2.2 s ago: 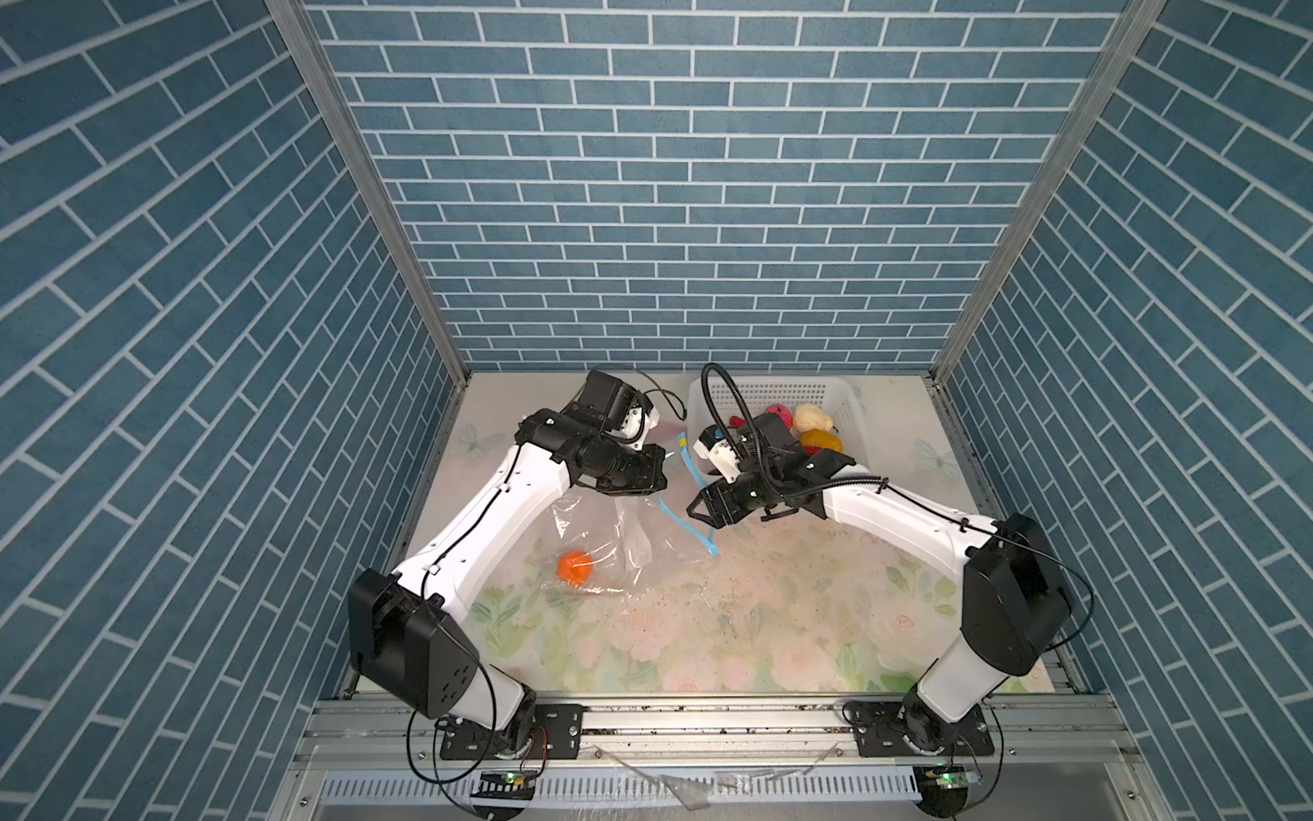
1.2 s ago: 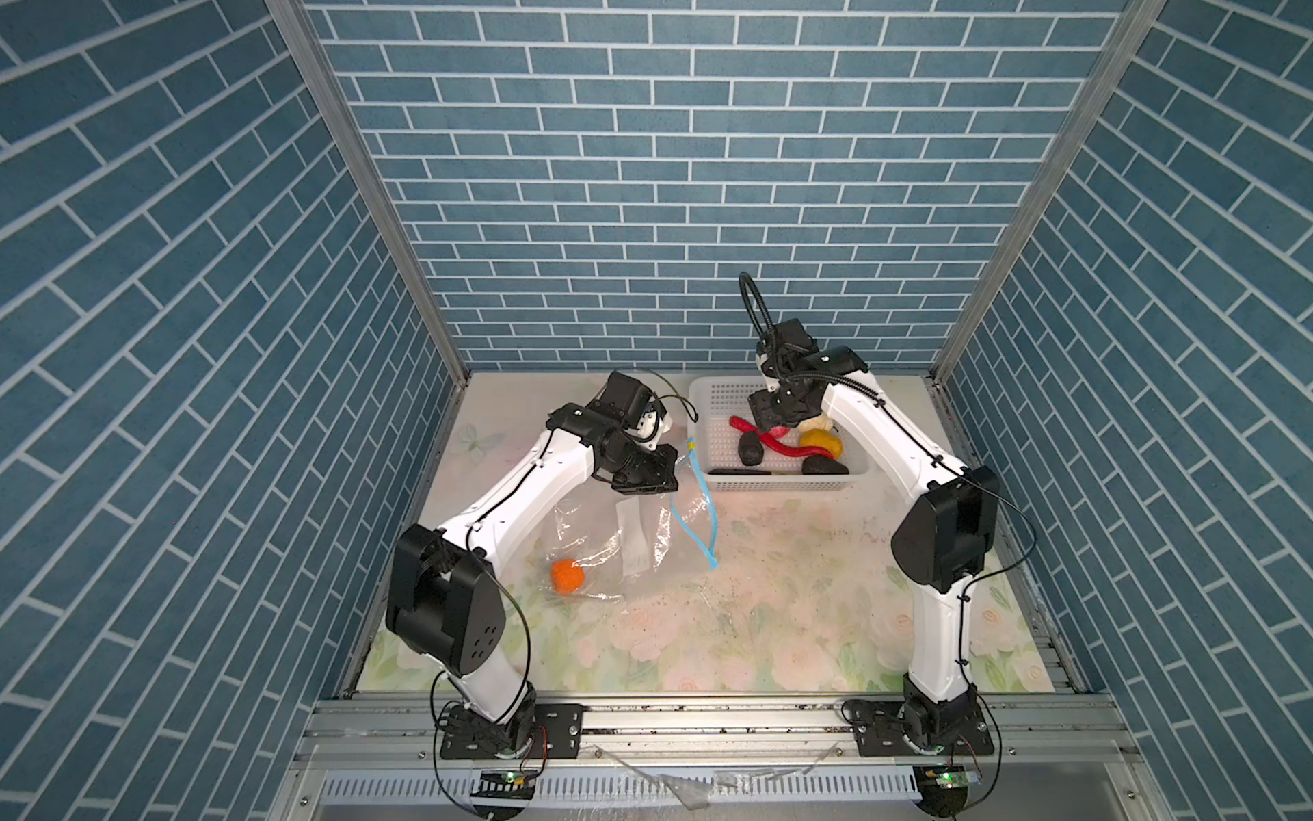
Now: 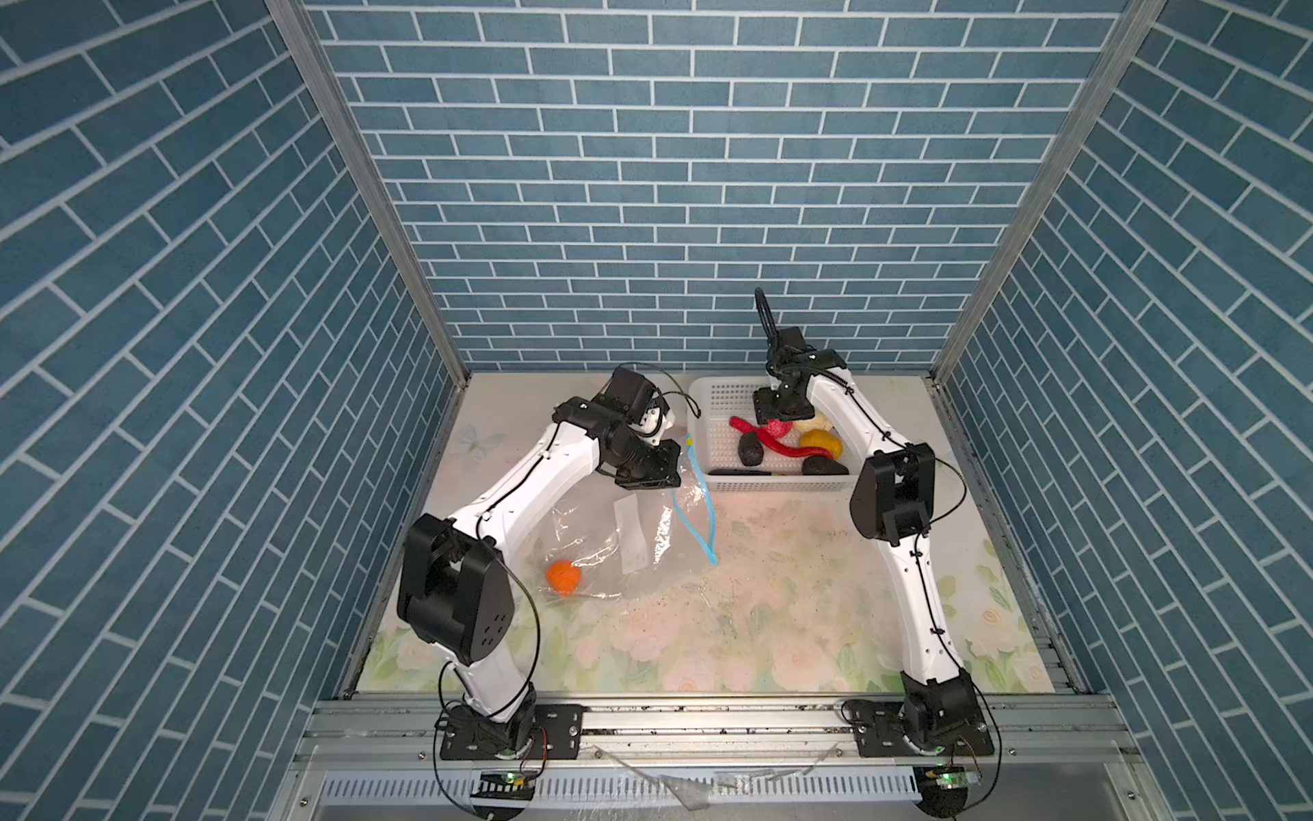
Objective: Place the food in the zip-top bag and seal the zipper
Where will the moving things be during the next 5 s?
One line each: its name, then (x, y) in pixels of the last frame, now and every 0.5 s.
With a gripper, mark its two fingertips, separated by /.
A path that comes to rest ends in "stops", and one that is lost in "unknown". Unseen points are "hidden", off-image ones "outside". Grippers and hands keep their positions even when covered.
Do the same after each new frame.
round pink-red fruit: (778, 421) (776, 422) (774, 423) (774, 422) (775, 421) (732, 447) (706, 470) (699, 486) (698, 492) (700, 500) (699, 506)
robot's right gripper: (759, 417)/(789, 414) (756, 419)/(787, 416) (757, 420)/(783, 417) (757, 412)/(782, 410) (763, 412)/(788, 411) (722, 449)/(744, 445) (696, 471)/(714, 466) (687, 489)/(704, 484) (685, 495)/(701, 489) (686, 503)/(703, 496) (688, 512)/(708, 504)

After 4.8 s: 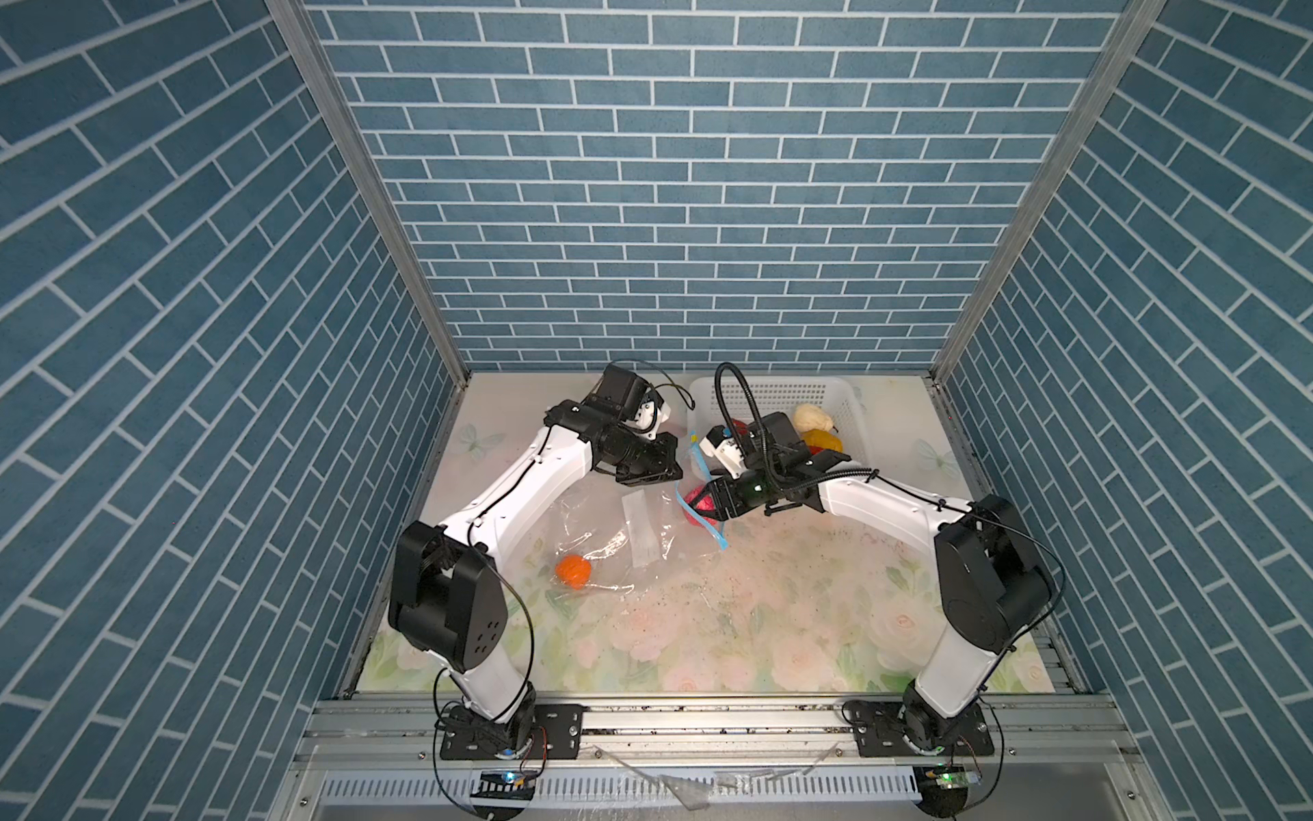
clear zip-top bag with blue zipper: (632, 515) (633, 514) (634, 513) (634, 513) (634, 513) (634, 513) (635, 508) (635, 502) (634, 493) stops
small orange fruit: (574, 571) (576, 568) (577, 565) (577, 564) (577, 562) (577, 562) (579, 560) (581, 557) (587, 552) stops
round pink-red fruit: (700, 505) (698, 508) (694, 511) (691, 514) (684, 519) (667, 532) (667, 526) (666, 522) (663, 511) (659, 509) (616, 530)
robot's left gripper: (680, 475)/(681, 475) (682, 474)/(683, 474) (682, 473)/(683, 473) (683, 472)/(684, 472) (683, 471)/(684, 471) (683, 470)/(684, 470) (682, 470)/(683, 470) (676, 463)/(677, 463) (665, 449)/(666, 449) (662, 445)/(663, 445) (658, 441)/(659, 440)
robot's right gripper: (690, 509)/(707, 502) (688, 514)/(709, 505) (688, 515)/(712, 504) (688, 514)/(713, 503) (687, 515)/(712, 504) (686, 511)/(711, 500) (688, 509)/(712, 497) (696, 485)/(721, 471) (711, 490)/(739, 477) (705, 485)/(728, 478) (700, 480)/(717, 476)

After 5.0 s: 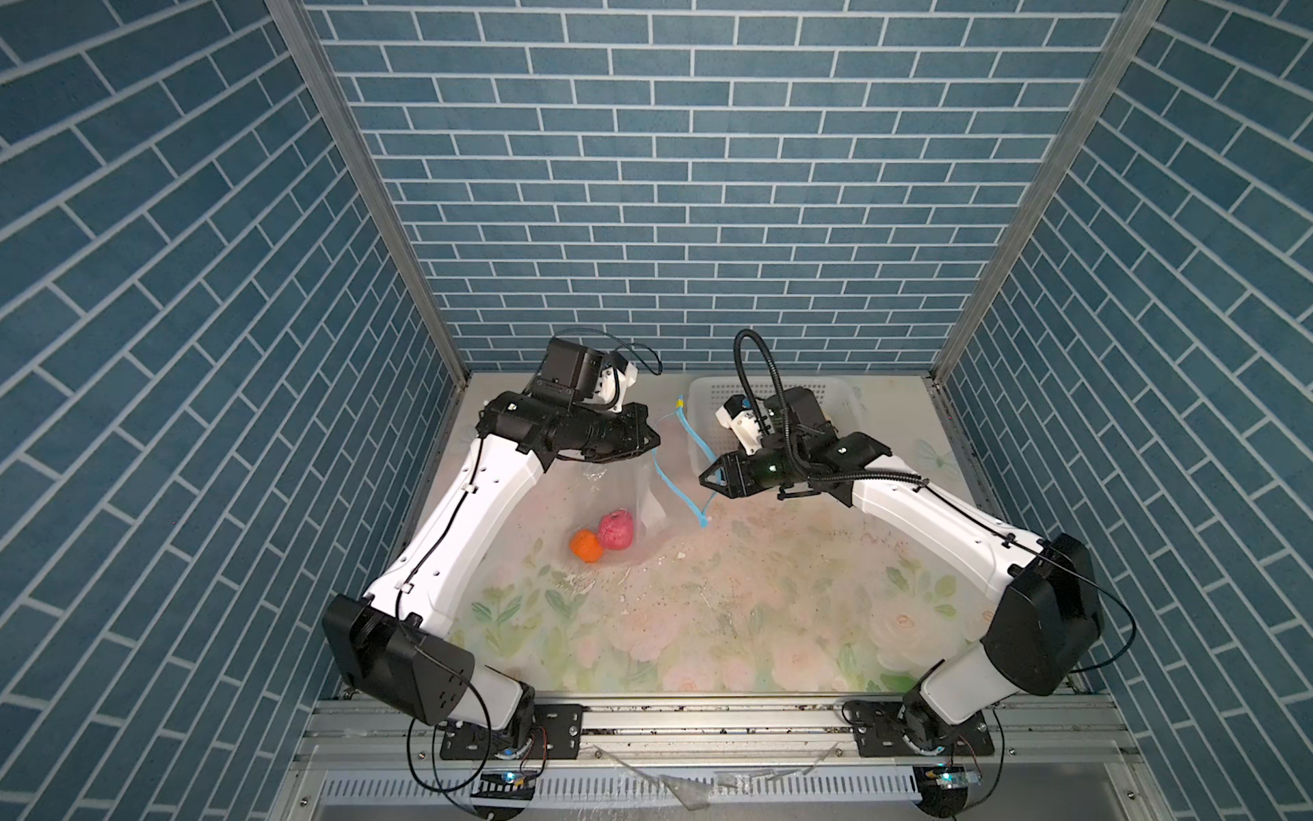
cream-colored potato-like food: hidden hidden hidden (812, 419) (812, 419) (812, 419) (809, 420) (801, 417) (786, 419) (770, 421) (741, 435)
robot's left gripper: (658, 441)/(659, 440) (663, 448)/(664, 448) (668, 450)/(669, 450) (676, 450)/(676, 450) stops
robot's right gripper: (700, 480)/(717, 476) (726, 477)/(748, 469) (770, 427)/(799, 419) (792, 422)/(822, 414) (791, 428)/(825, 415) (793, 428)/(823, 413) (791, 426)/(817, 414) (784, 416)/(810, 407) (774, 390)/(801, 386) (766, 408)/(794, 407) (720, 449)/(743, 441)

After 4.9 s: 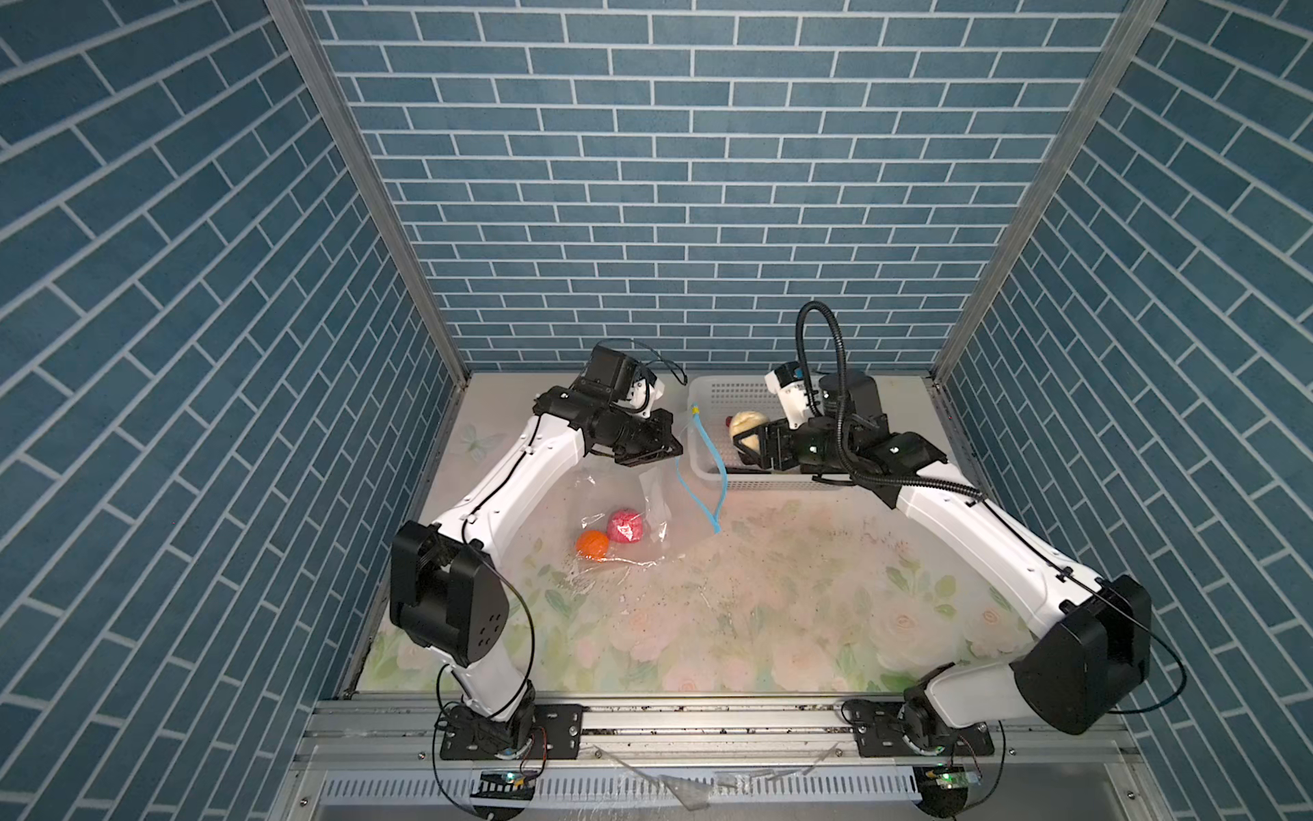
cream-colored potato-like food: (749, 431) (708, 449) (702, 458) (702, 463) (702, 468) (696, 477) (670, 502) (654, 517) stops
robot's right gripper: (736, 440)/(760, 433) (696, 460)/(716, 451) (691, 468)/(711, 461) (692, 473)/(711, 466) (690, 478)/(710, 471) (690, 483)/(713, 475) (690, 484)/(715, 475) (699, 481)/(724, 473) (735, 471)/(766, 461) (756, 450)/(788, 439) (759, 444)/(790, 434)

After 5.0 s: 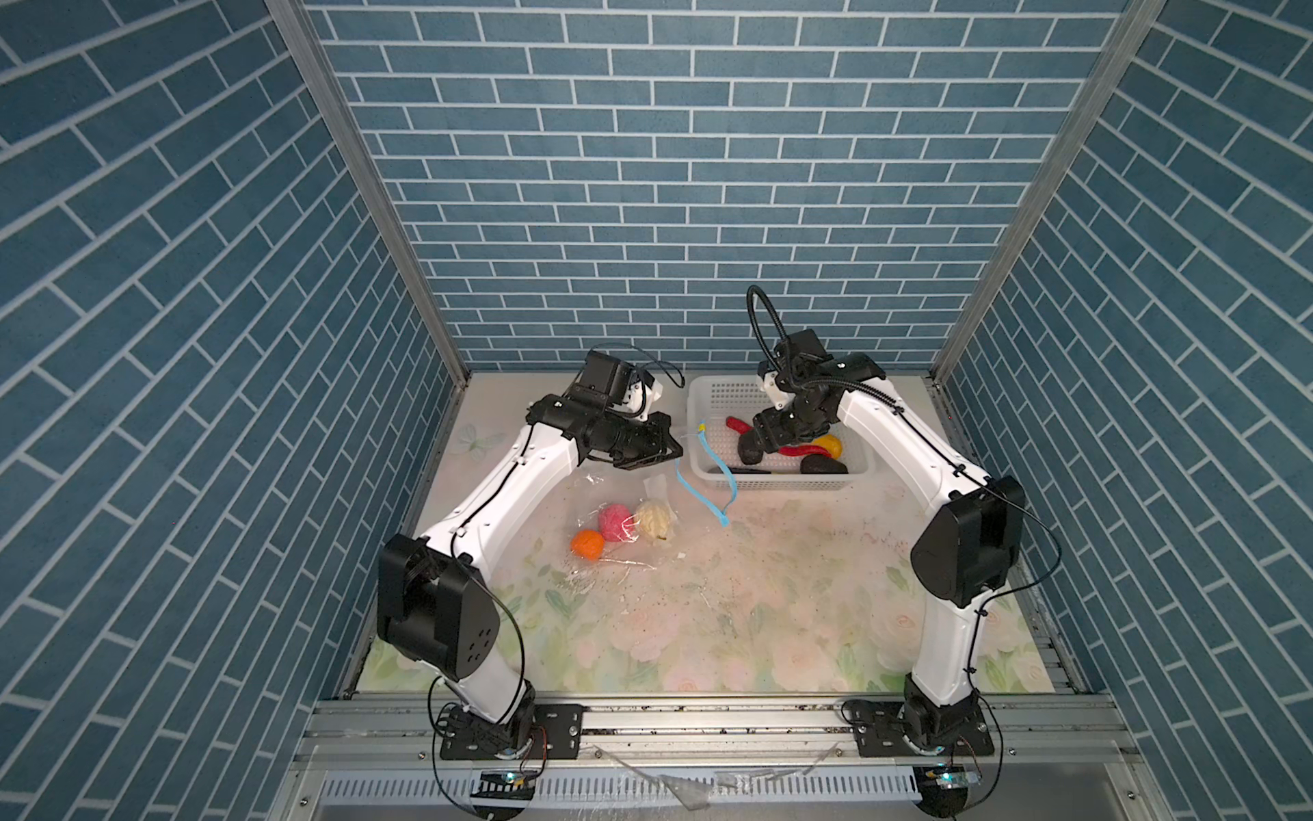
dark avocado: (751, 447) (751, 447) (751, 447) (753, 445) (753, 442) (752, 441) (757, 440) (762, 440) (746, 452) (709, 477) (690, 501)
robot's right gripper: (759, 444)/(790, 434) (759, 437)/(790, 430) (743, 437)/(775, 433) (741, 447)/(765, 443) (742, 444)/(762, 441) (739, 443)/(759, 443) (747, 434)/(765, 438) (753, 427)/(771, 433) (734, 452)/(751, 452) (702, 487)/(718, 485) (689, 491)/(706, 487)

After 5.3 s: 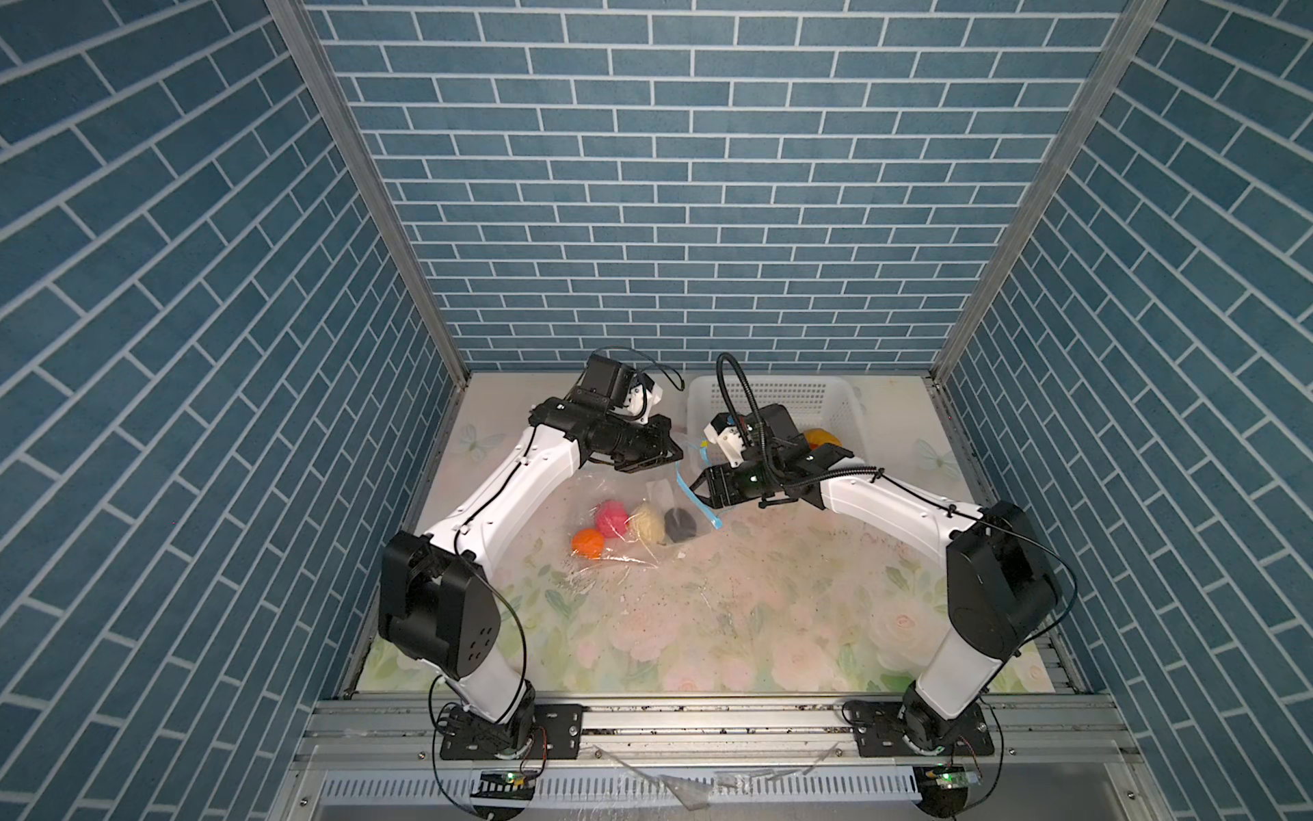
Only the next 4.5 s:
clear zip-top bag with blue zipper: (644, 499) (644, 499) (644, 499) (642, 497) (639, 490) (645, 474) (650, 464) (677, 449) (657, 456) (618, 459)
small orange fruit: (587, 544) (587, 544) (587, 544) (587, 544) (587, 542) (605, 537) (618, 534) (702, 495) (685, 503) (620, 517)
round pink-red fruit: (611, 519) (605, 517) (605, 517) (603, 517) (598, 514) (607, 507) (611, 501) (679, 484) (661, 472) hidden
cream-colored potato-like food: (646, 525) (642, 525) (640, 525) (638, 525) (633, 525) (638, 517) (640, 513) (685, 493) (657, 489) (603, 495)
dark avocado: (679, 525) (673, 525) (673, 525) (671, 525) (662, 522) (667, 511) (669, 505) (702, 503) (677, 517) (621, 531)
robot's left gripper: (682, 455)/(682, 455) (682, 455)/(682, 455) (681, 455)/(682, 455) (678, 453)/(679, 453) (670, 448)/(670, 448) (654, 436)/(655, 436) (644, 428)/(644, 428) (645, 429)/(645, 429) (615, 421)/(616, 420) (577, 415)/(577, 415)
robot's right gripper: (689, 494)/(710, 489) (723, 476)/(746, 475) (723, 487)/(748, 499) (718, 495)/(726, 501) (714, 489)/(714, 489) (700, 456)/(701, 457) (692, 437)/(693, 438) (681, 411)/(681, 412) (665, 417)/(666, 417) (633, 416)/(634, 416)

